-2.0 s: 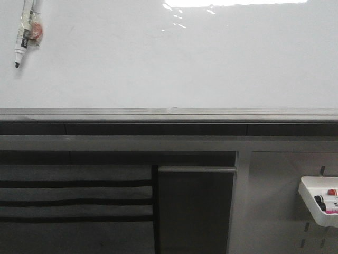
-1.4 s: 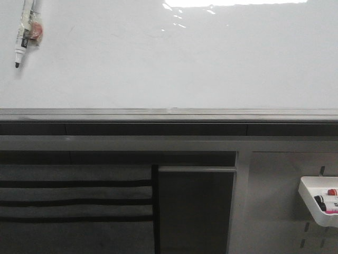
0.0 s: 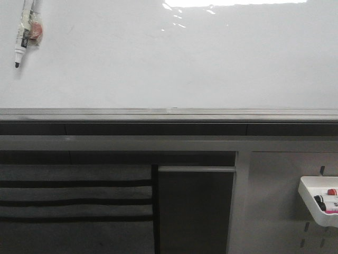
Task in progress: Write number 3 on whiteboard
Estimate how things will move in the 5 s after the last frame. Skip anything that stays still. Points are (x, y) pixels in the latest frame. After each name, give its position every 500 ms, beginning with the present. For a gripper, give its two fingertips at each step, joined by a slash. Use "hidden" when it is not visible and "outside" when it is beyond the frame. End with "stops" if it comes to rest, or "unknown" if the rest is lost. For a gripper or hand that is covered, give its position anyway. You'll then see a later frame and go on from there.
whiteboard marker with taped red magnet: (26, 29) (26, 29) (26, 29) (26, 29) (26, 29) (26, 29) (26, 29) (26, 29) (29, 28) (29, 25) (84, 33)
left gripper: outside outside outside outside outside outside (9, 38)/(4, 7) (31, 49)/(32, 23) (38, 50)/(45, 29) (27, 53)/(27, 26) (58, 83)/(52, 44)

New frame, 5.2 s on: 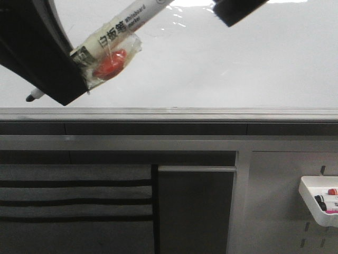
whiteboard marker with taped red magnet: (112, 38) (114, 39) (114, 39) (127, 42) (200, 26) (252, 6) (227, 7) (195, 14) (192, 33) (201, 41) (217, 41)
left gripper: (76, 97)/(68, 53) (79, 99)/(71, 56) (78, 100)/(71, 56) (80, 83)/(78, 46) (42, 35)/(47, 15) (0, 12)/(3, 0) stops
right gripper: (222, 19)/(215, 0) (125, 32)/(135, 22) (126, 36)/(135, 26) (142, 39)/(149, 29) (219, 21)/(223, 16) (277, 0)/(281, 0) (246, 0)/(252, 0) (201, 4)/(213, 7) (197, 25)/(208, 27) (207, 34)/(217, 34) (226, 35)/(236, 33)

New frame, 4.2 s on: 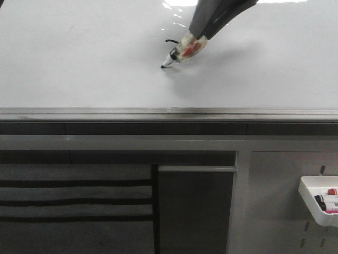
whiteboard marker with taped red magnet: (191, 41) (207, 41) (224, 41) (240, 41) (191, 28) (171, 23) (171, 23) (170, 23) (150, 23) (104, 26) (58, 30)
left gripper: (0, 11)/(1, 0) (0, 11)/(1, 0) (0, 11)/(1, 0) (0, 11)/(1, 0) (69, 30)/(66, 2) (128, 58)/(121, 17) (148, 68)/(140, 29) (148, 65)/(139, 31) (133, 64)/(126, 30) (96, 61)/(94, 29) (58, 58)/(62, 27)
right gripper: (195, 33)/(206, 35) (214, 34)/(225, 34) (234, 35)/(243, 32) (253, 36)/(261, 31) (207, 28)/(213, 19) (188, 25)/(194, 15) (187, 26)/(194, 15) (188, 27)/(194, 14) (187, 29)/(194, 11) outside outside

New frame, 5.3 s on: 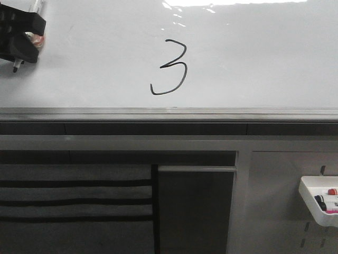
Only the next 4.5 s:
left gripper: (36, 57)/(43, 26) (23, 35)/(19, 13) outside outside outside outside outside outside outside outside

